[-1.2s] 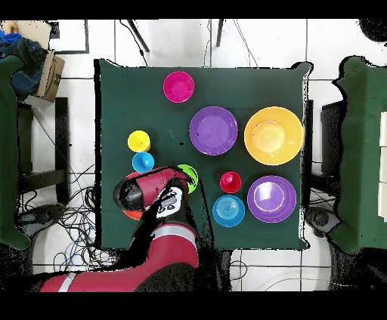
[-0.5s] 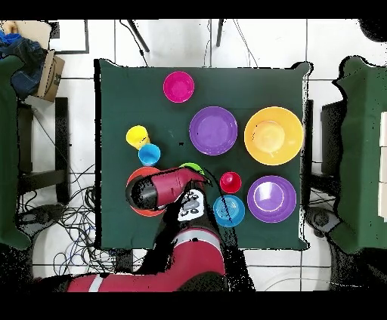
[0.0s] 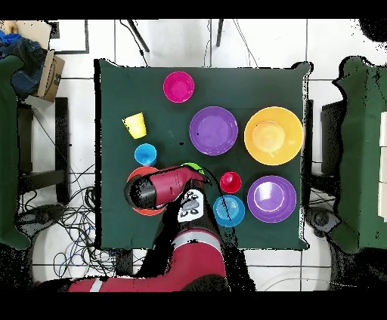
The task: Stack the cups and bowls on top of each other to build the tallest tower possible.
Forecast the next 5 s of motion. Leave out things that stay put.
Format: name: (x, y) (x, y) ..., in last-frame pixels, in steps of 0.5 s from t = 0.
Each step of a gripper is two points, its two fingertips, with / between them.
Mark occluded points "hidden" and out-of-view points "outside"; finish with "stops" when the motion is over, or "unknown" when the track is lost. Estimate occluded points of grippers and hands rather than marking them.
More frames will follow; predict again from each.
blue cup: (146, 155) (145, 155) (145, 155) (146, 156) (146, 157) (145, 158) (146, 160) stops
red-orange bowl: (149, 191) (148, 191) (148, 191) (146, 192) (145, 193) (143, 193) (141, 194) (140, 194) stops
gripper: (167, 181)/(169, 181) (166, 181)/(169, 181) (166, 181)/(168, 181) (166, 185)/(168, 185) (165, 188)/(167, 188) (162, 187)/(165, 187) (162, 191)/(164, 191) (161, 193)/(162, 193) (160, 194)/(162, 194) (159, 197)/(161, 197) (158, 198)/(159, 198)

